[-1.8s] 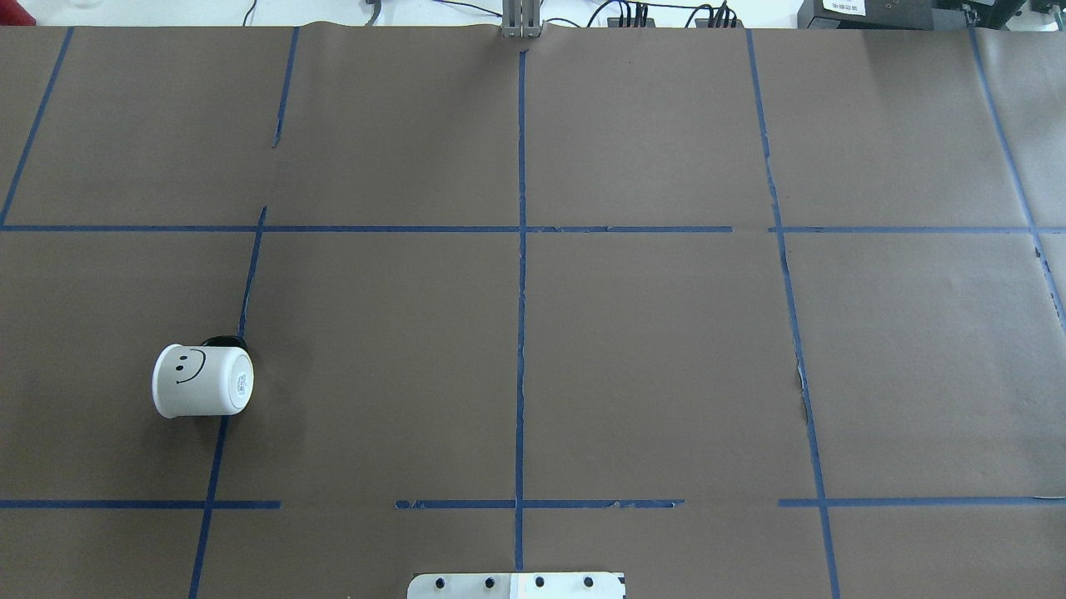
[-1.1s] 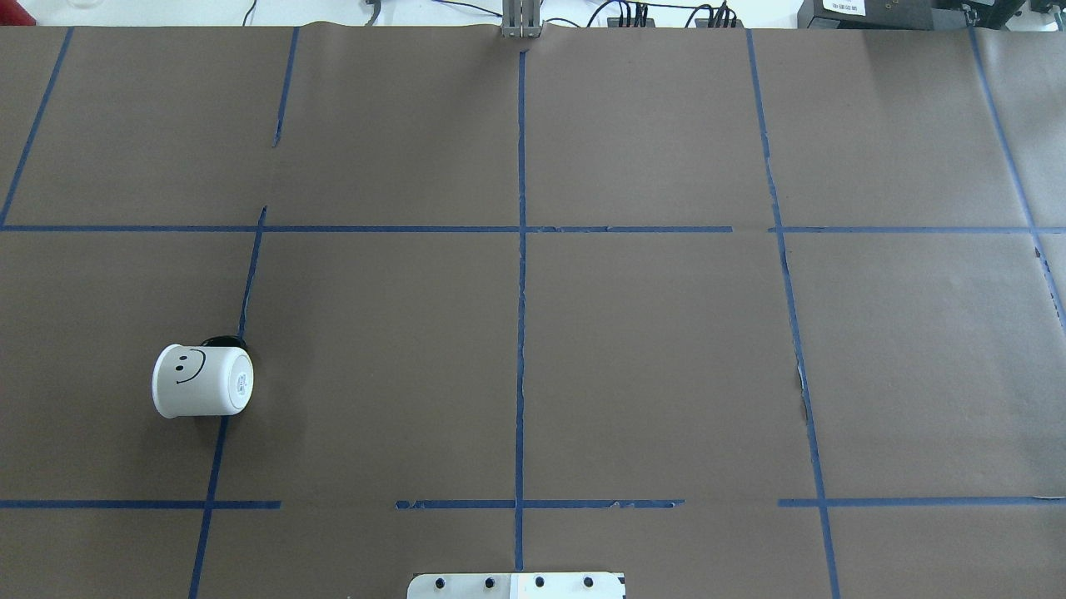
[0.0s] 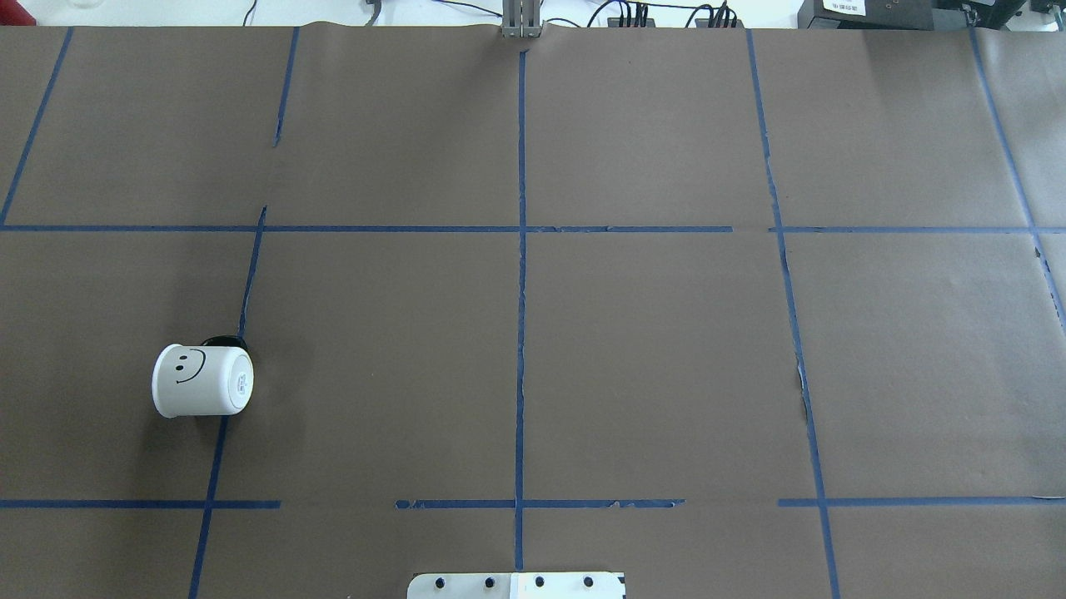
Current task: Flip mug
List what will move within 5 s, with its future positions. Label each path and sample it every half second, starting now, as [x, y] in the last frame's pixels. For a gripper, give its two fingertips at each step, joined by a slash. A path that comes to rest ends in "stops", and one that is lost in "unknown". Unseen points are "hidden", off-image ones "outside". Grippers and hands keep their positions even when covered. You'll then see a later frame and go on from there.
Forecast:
robot's left gripper: outside outside outside [33, 293]/[49, 263] [94, 316]/[101, 283] [146, 328]/[154, 297] [162, 353]/[169, 322] [171, 369]/[178, 337] [179, 366]/[187, 336] stops

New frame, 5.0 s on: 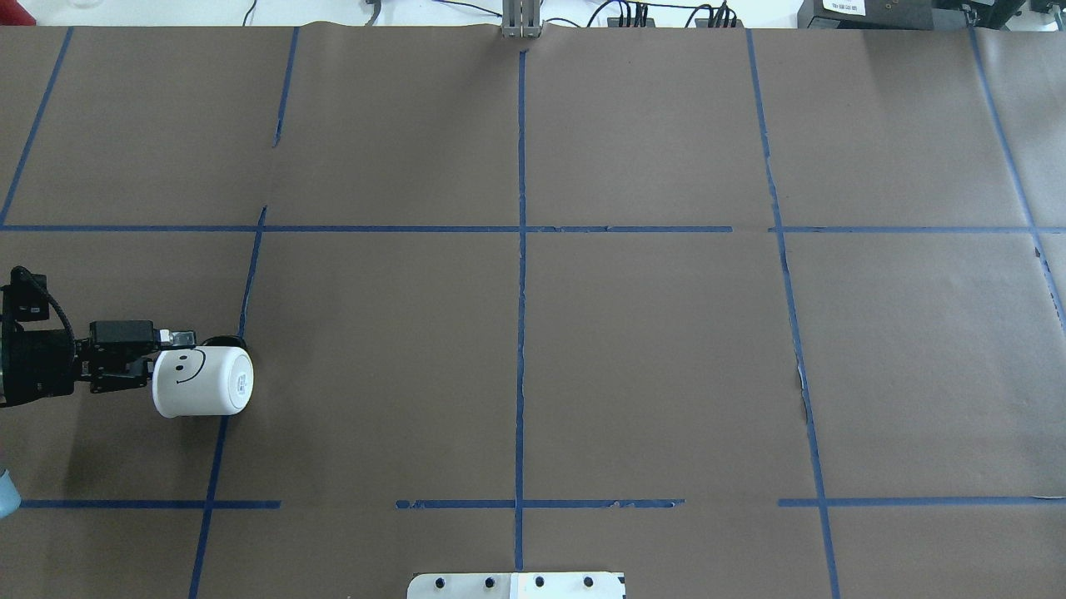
white smiley mug with black handle: [203, 379] [203, 378] [200, 372] [225, 341] [250, 311] [368, 272] [479, 277] hidden [523, 321] [520, 309] [517, 304]
robot's left gripper: [186, 362]/[194, 339] [192, 361]/[198, 345] [200, 350]/[200, 347] [191, 307]/[190, 303] [238, 277]/[238, 272] [375, 223]/[377, 218] [484, 238]/[487, 234] [543, 277]/[547, 273] [538, 292]/[542, 289] [534, 279]/[538, 276] [530, 282]/[534, 279]

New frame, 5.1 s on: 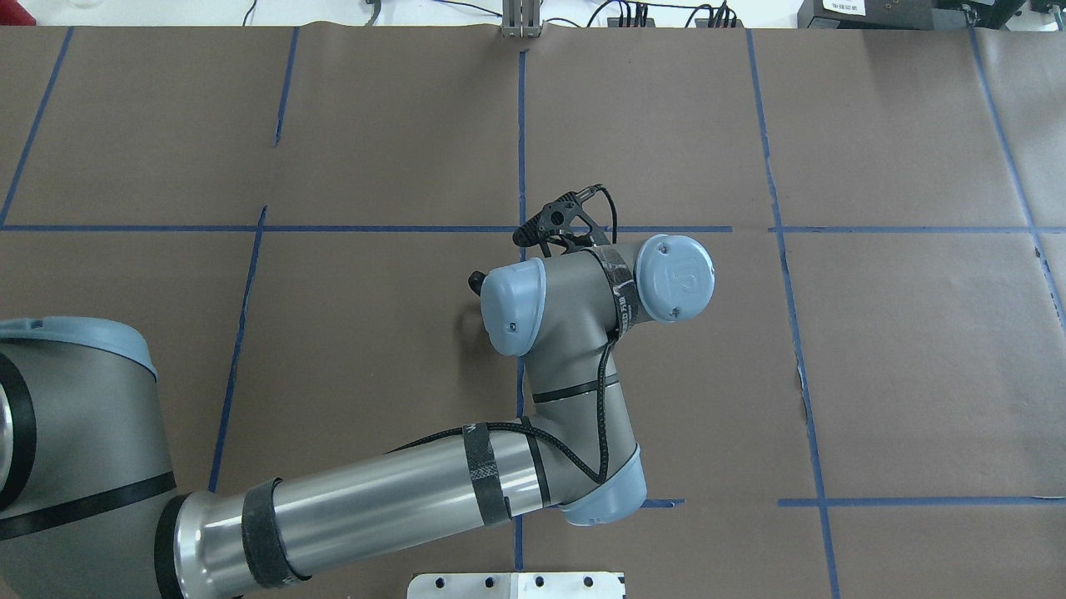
robot's left gripper: [528, 284]/[533, 280] [520, 293]/[554, 270] [516, 285]/[572, 253] [399, 228]/[468, 203] [240, 140]/[316, 124] outside/[60, 143] outside outside outside outside outside

